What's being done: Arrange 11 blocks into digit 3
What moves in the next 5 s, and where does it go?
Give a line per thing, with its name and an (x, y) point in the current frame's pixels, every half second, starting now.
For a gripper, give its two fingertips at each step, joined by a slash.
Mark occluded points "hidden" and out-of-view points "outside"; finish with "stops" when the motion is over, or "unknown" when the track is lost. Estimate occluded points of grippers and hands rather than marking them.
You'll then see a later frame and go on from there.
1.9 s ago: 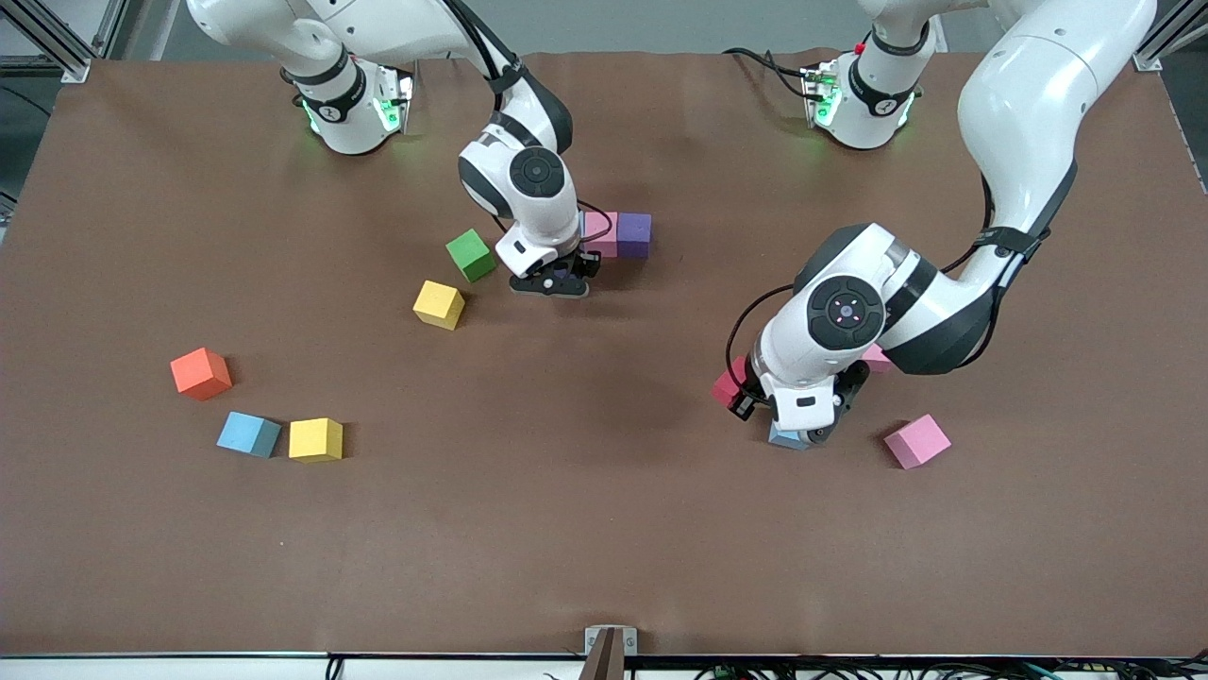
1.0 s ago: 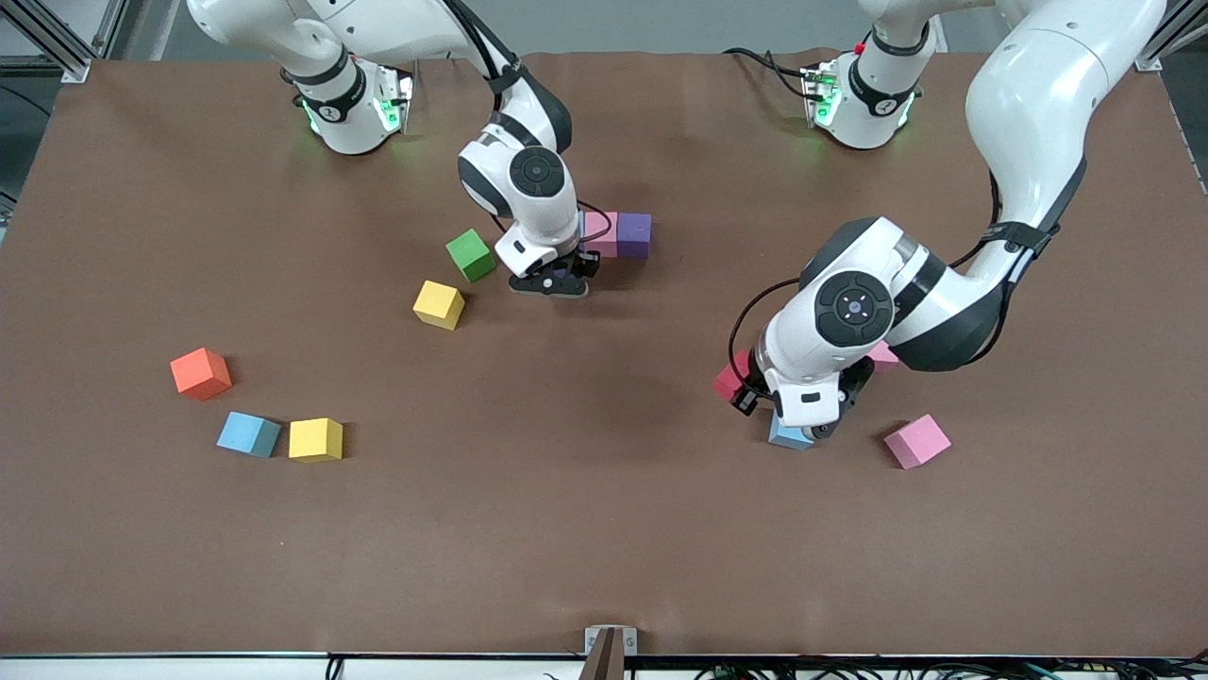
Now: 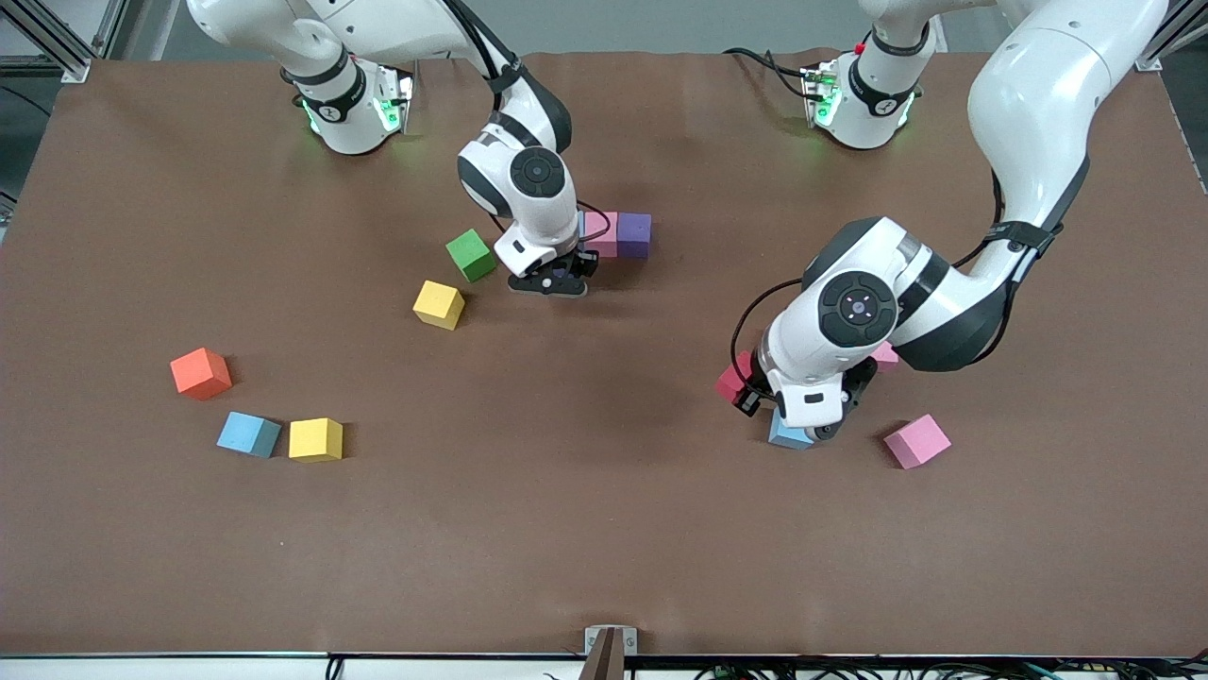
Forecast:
robot's right gripper: (548, 276)/(576, 278) (548, 276)/(575, 278) (540, 272)/(575, 276) (534, 270)/(580, 277) (520, 268)/(571, 281) (458, 323)/(507, 346) (412, 366)/(461, 387) (399, 356)/(451, 369) (402, 323)/(452, 327) (405, 314)/(453, 316) (406, 305)/(454, 309)

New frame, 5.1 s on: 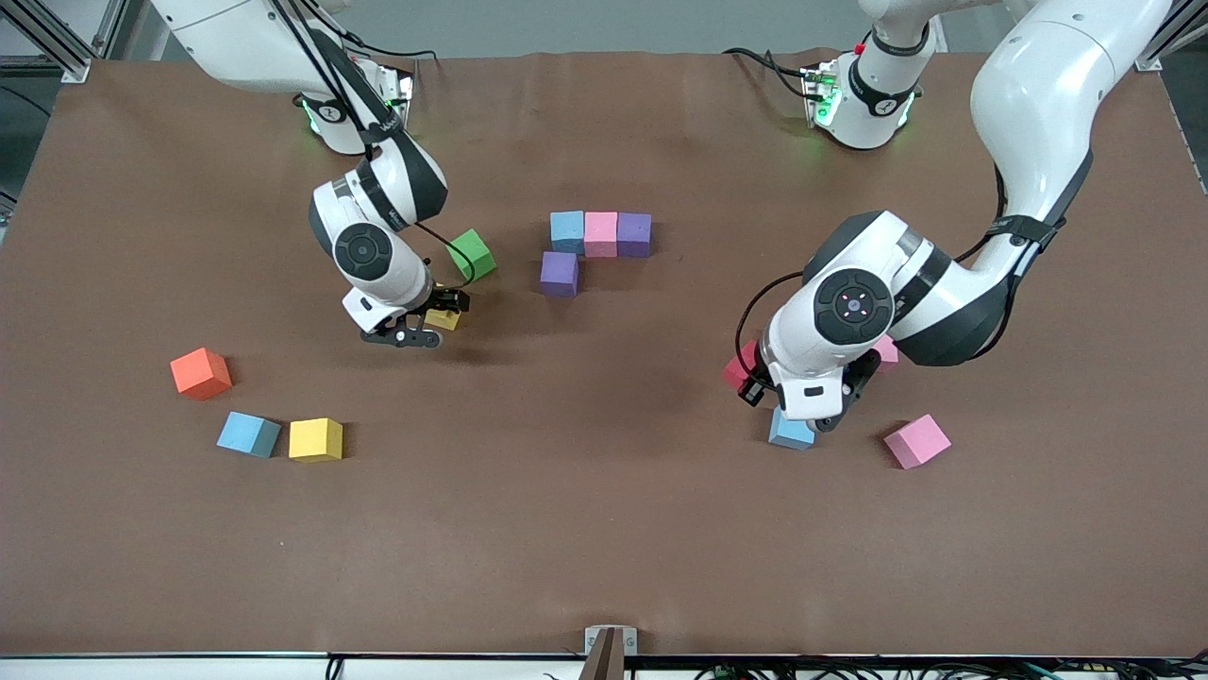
yellow block: (442, 310) (442, 310) (442, 310) (447, 341) (509, 354) (547, 340) (553, 323) (557, 312) stops
robot's right gripper: (407, 305)/(455, 308) (412, 303)/(455, 307) (421, 304)/(449, 307) (426, 332)/(456, 334) (502, 350)/(533, 349) (528, 335)/(557, 333) (532, 318)/(561, 315) (539, 307)/(568, 305) (540, 303)/(569, 302) stops

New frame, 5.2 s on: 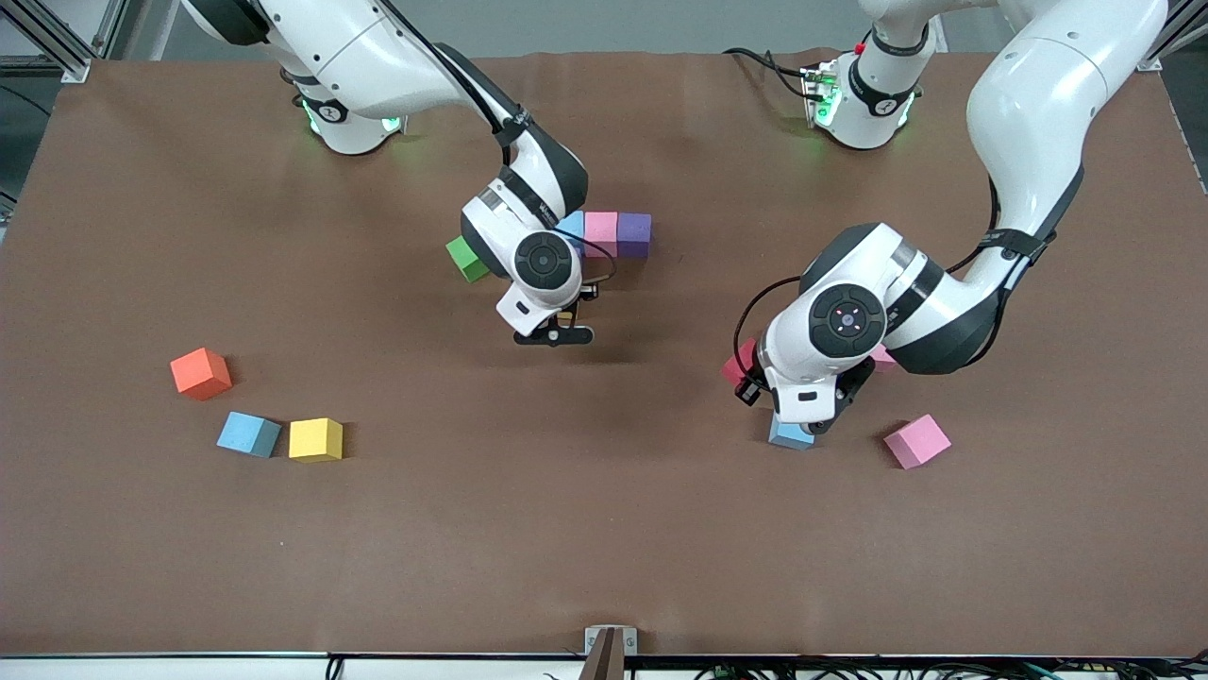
red block: (746, 366) (746, 366) (746, 366) (746, 366) (746, 366) (746, 366) (746, 366) (721, 358) (666, 337) (629, 316) (611, 306)
robot's left gripper: (748, 383)/(766, 360) (748, 383)/(766, 360) (749, 383)/(767, 360) (750, 382)/(768, 359) (750, 382)/(768, 359) (750, 382)/(768, 359) (751, 383)/(769, 359) (732, 375)/(748, 351) (663, 350)/(669, 323) (631, 317)/(632, 292) (617, 313)/(618, 290)
robot's right gripper: (544, 297)/(573, 296) (545, 296)/(574, 295) (546, 297)/(574, 295) (546, 297)/(574, 296) (540, 297)/(579, 296) (536, 303)/(585, 301) (450, 340)/(507, 350) (326, 391)/(382, 404) (274, 443)/(333, 438) (253, 460)/(309, 443) (265, 461)/(319, 444)

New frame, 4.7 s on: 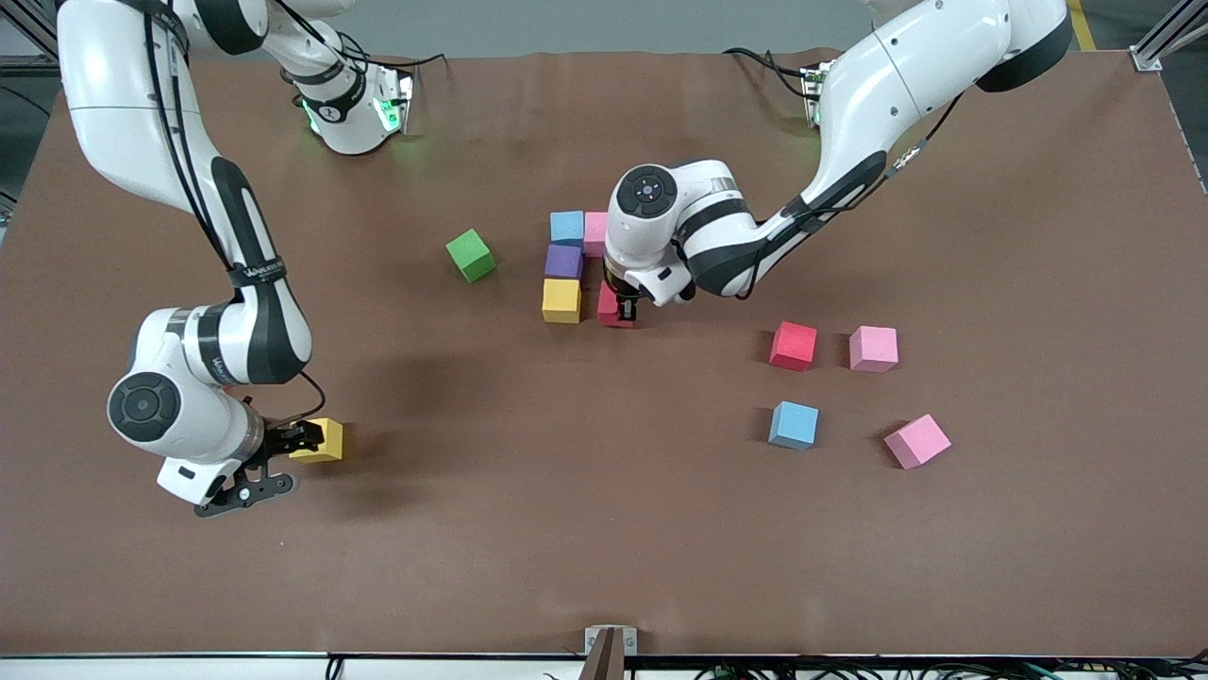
robot's left gripper: (622, 313)/(623, 289) (611, 311)/(612, 288) (605, 310)/(607, 286) (605, 310)/(606, 287) (606, 310)/(606, 287) (601, 306)/(602, 283) (602, 307)/(602, 284) (602, 314)/(602, 281) (606, 316)/(606, 272) (617, 303)/(620, 254) (716, 377)/(725, 323)
robot's right gripper: (256, 464)/(312, 447) (271, 460)/(324, 443) (278, 458)/(330, 442) (283, 453)/(334, 437) (291, 448)/(340, 434) (293, 445)/(339, 432) (293, 445)/(339, 433) (292, 444)/(338, 431) (296, 440)/(339, 428) stops

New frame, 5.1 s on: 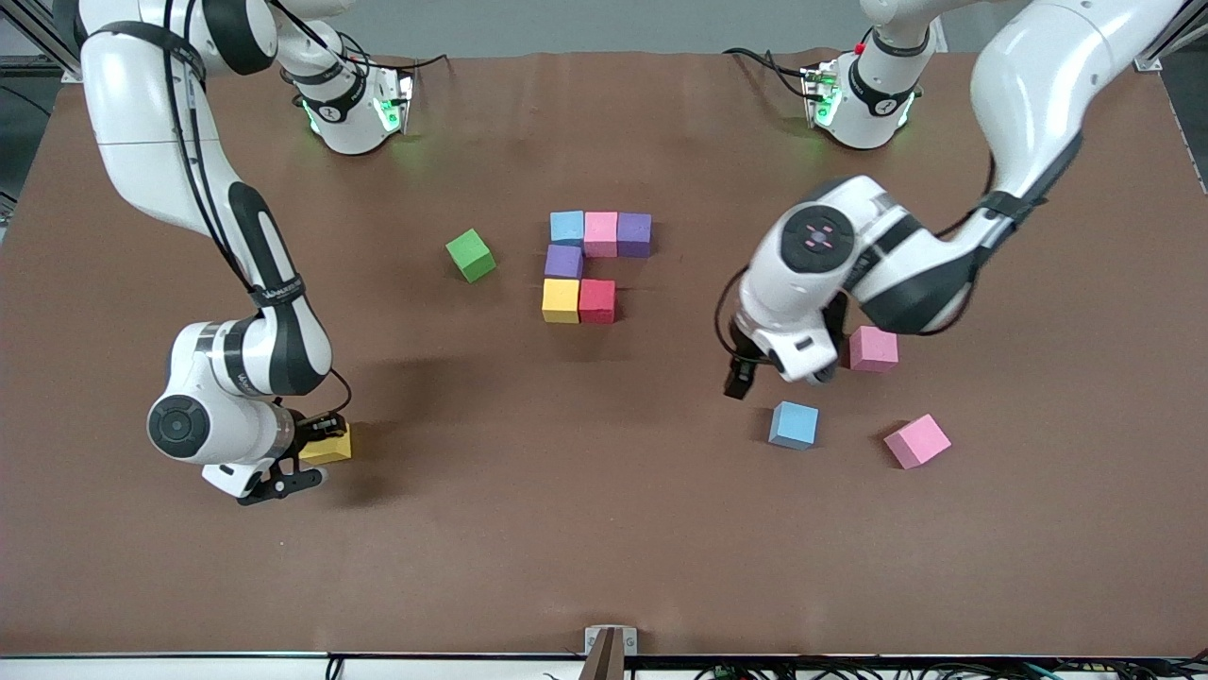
yellow block: (325, 442) (382, 445) (503, 399) (545, 370) (553, 351) (557, 342) (557, 340) stops
robot's left gripper: (730, 386)/(743, 333) (798, 421)/(837, 383) (806, 420)/(861, 408) (797, 420)/(852, 424) (794, 420)/(848, 424) (775, 418)/(828, 423) (777, 422)/(828, 427) (774, 429)/(821, 433) stops
robot's right gripper: (306, 441)/(337, 432) (359, 447)/(391, 436) (501, 388)/(534, 385) (529, 355)/(562, 354) (540, 340)/(571, 339) (541, 332)/(573, 331) (543, 330)/(574, 329) stops

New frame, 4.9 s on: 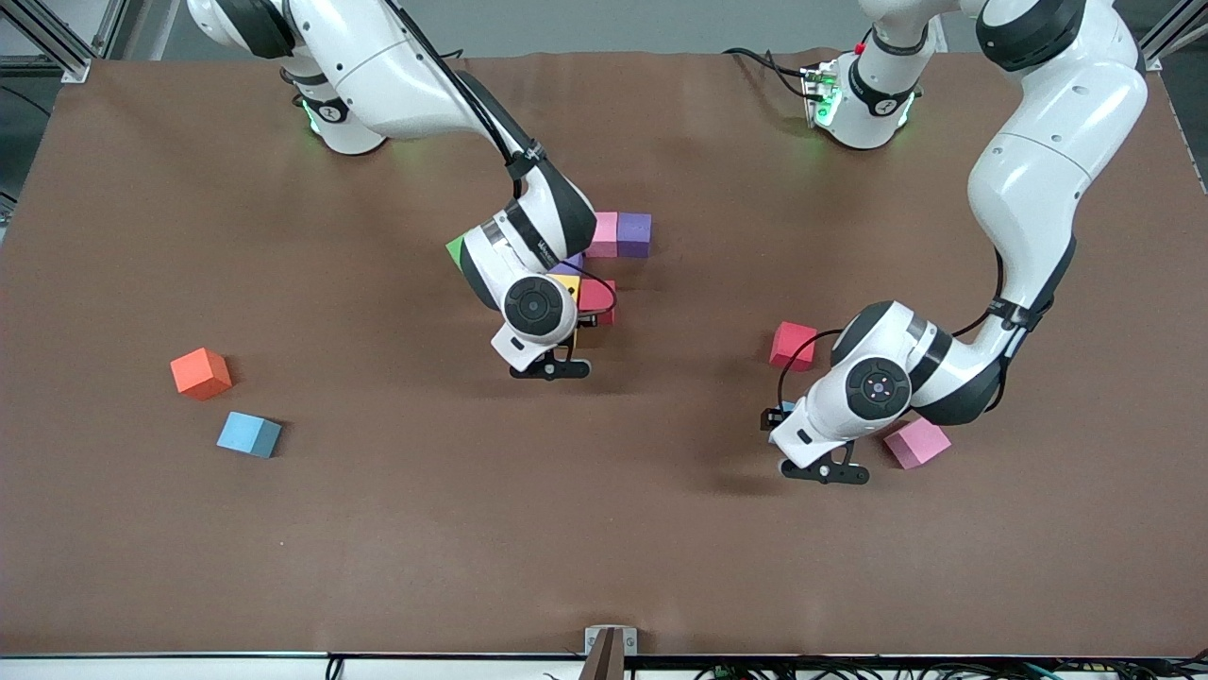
light blue block: (795, 423) (795, 423) (795, 423) (795, 423) (795, 420) (769, 404) (728, 379) (694, 354) (671, 337) (654, 325) (641, 313)
robot's left gripper: (774, 429)/(817, 433) (774, 429)/(818, 433) (776, 429)/(815, 432) (778, 426)/(810, 429) (781, 424)/(813, 426) (758, 411)/(790, 403) (722, 386)/(743, 361) (690, 369)/(696, 340) (673, 354)/(672, 325) (653, 339)/(653, 311) (639, 327)/(641, 300)

